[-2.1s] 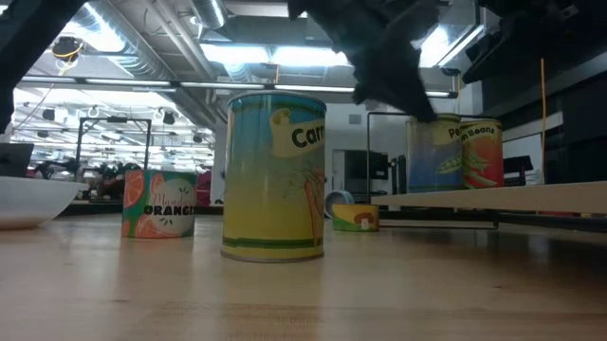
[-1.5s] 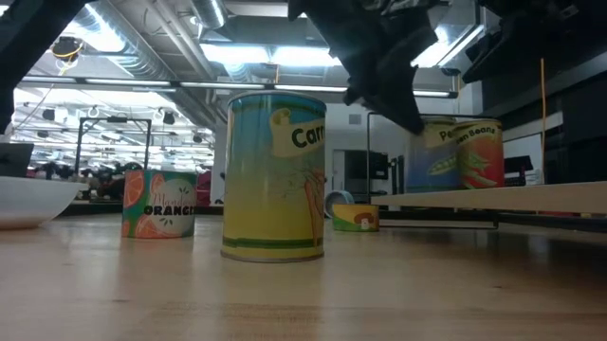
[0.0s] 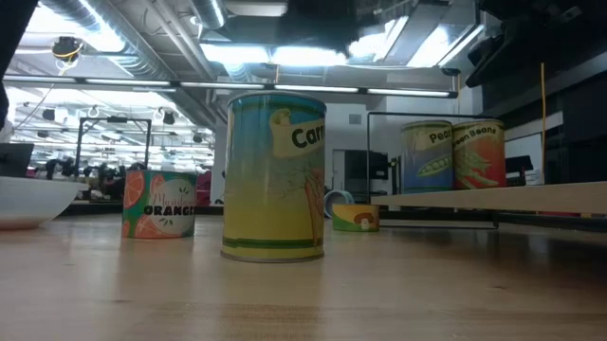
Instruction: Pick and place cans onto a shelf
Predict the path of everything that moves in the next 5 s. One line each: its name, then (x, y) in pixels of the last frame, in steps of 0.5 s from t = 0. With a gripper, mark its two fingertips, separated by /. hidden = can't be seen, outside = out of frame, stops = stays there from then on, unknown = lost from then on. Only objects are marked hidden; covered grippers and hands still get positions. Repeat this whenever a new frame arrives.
blue and yellow carrots can: (274, 176) (274, 176) (274, 176) (272, 176) (273, 176) (322, 135) (380, 69) (411, 54) (423, 76) (431, 104) (437, 121)
robot's left gripper: (353, 55)/(361, 43) (273, 69)/(286, 54) (257, 104)/(269, 94) (252, 133)/(264, 127) (261, 133)/(263, 132) (302, 105)/(302, 105) (363, 32)/(363, 32) (396, 13)/(396, 13) (402, 26)/(402, 26) (410, 80)/(410, 80) (414, 91)/(414, 91)
robot's right gripper: (479, 83)/(471, 87) (480, 83)/(471, 87) (480, 83)/(471, 87) (480, 83)/(471, 87) (480, 83)/(471, 87) (481, 81)/(471, 85) (487, 60)/(478, 65) (487, 60)/(478, 65) (491, 56)/(482, 62) (484, 73)/(475, 79) (477, 86)/(468, 92)

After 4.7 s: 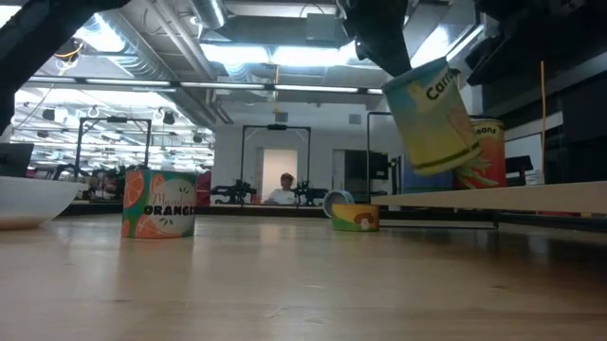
blue and yellow carrots can: (432, 117) (440, 124) (442, 127) (448, 134) (455, 136) (475, 140) (472, 139) (468, 140) stops
robot's left gripper: (412, 79)/(412, 79) (418, 86)/(418, 86) (418, 87)/(418, 87) (423, 99)/(423, 99) (428, 96)/(429, 96) (435, 93)/(437, 91) stops
robot's right gripper: (481, 80)/(472, 86) (473, 89)/(464, 95) (459, 88)/(450, 95) (456, 94)/(447, 100) (455, 93)/(446, 99) (455, 92)/(446, 98) (488, 47)/(474, 59) (502, 50)/(484, 60) (496, 69)/(480, 76) (498, 91)/(481, 95) (517, 89)/(497, 90)

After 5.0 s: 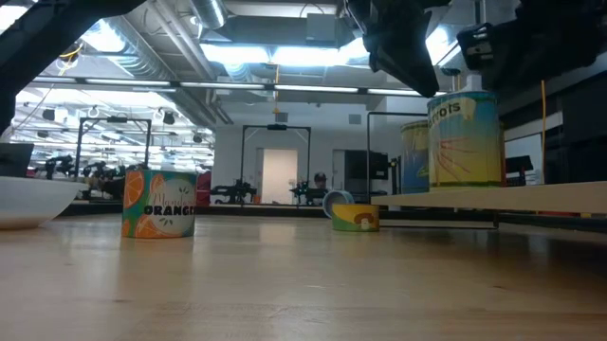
blue and yellow carrots can: (465, 140) (465, 140) (464, 141) (465, 141) (472, 142) (485, 140) (501, 137) (502, 139) (501, 142) stops
robot's right gripper: (517, 89)/(497, 90) (505, 97)/(487, 96) (503, 112)/(484, 111) (498, 111)/(487, 111) (502, 106)/(501, 106) (510, 87)/(510, 87) (521, 91)/(521, 91) (522, 96)/(521, 96) (520, 110)/(519, 110) (523, 109)/(517, 111) (525, 108)/(514, 111)

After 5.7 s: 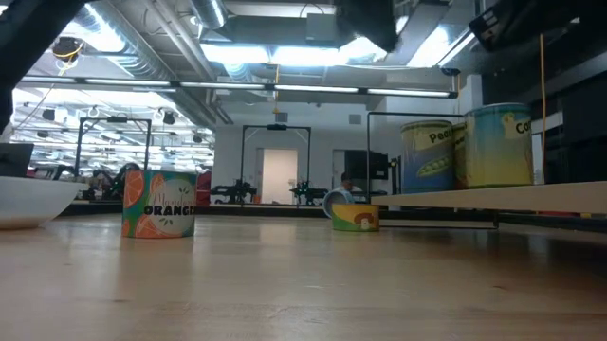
robot's left gripper: (393, 50)/(394, 45) outside outside outside outside outside outside outside outside outside outside
robot's right gripper: (511, 44)/(500, 49) (498, 43)/(488, 48) (498, 45)/(487, 50) (498, 45)/(487, 50) (498, 45)/(487, 50) (498, 45)/(487, 50) (498, 45)/(487, 50) (498, 45)/(487, 50) (498, 45)/(487, 50) (498, 45)/(487, 50) (510, 46)/(499, 51)

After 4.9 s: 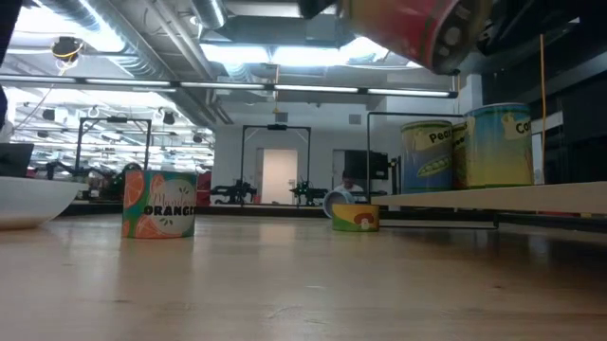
red and yellow corn can: (415, 17) (422, 64) (427, 104) (428, 112) (429, 120) (430, 123) (430, 124) (428, 129) (426, 136) (431, 143) (437, 146)
robot's left gripper: outside (406, 17)/(406, 17) (409, 65)/(409, 65) (407, 83)/(407, 83) (407, 82)/(407, 82) (407, 81)/(407, 81) (407, 81)/(407, 81) (410, 79)/(410, 79) (412, 78)/(412, 78) (413, 91)/(413, 90) (413, 96)/(413, 95)
robot's right gripper: (505, 48)/(494, 53) (516, 23)/(505, 29) (490, 1)/(480, 8) (459, 22)/(449, 27) (439, 46)/(430, 49) (426, 60)/(417, 63) (432, 66)/(413, 71) (434, 83)/(424, 84) (435, 86)/(434, 86) (447, 101)/(447, 101) (459, 110)/(459, 110)

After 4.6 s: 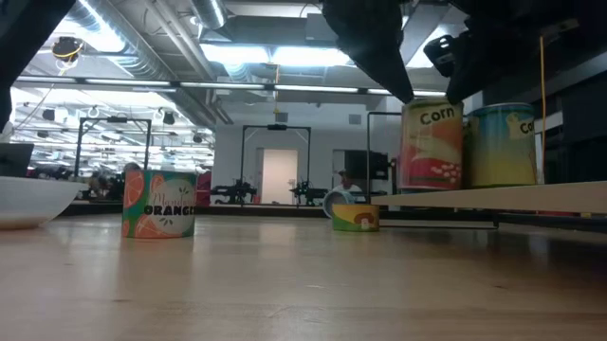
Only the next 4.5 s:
red and yellow corn can: (432, 144) (437, 146) (438, 146) (437, 147) (437, 147) (440, 147) (448, 147) stops
robot's left gripper: (413, 97)/(412, 96) (413, 96)/(413, 95) (413, 96)/(413, 95) (413, 96)/(413, 95) (401, 105)/(401, 105) (400, 136)/(400, 136) (415, 132)/(415, 132) (390, 75)/(390, 75) (277, 19)/(277, 19) (200, 100)/(200, 99)
robot's right gripper: (451, 104)/(451, 104) (459, 110)/(459, 110) (460, 111)/(458, 111) (464, 111)/(455, 112) (469, 85)/(460, 87) (485, 60)/(476, 63) (485, 60)/(476, 63) (484, 60)/(476, 63) (484, 59)/(475, 62) (478, 57)/(469, 62)

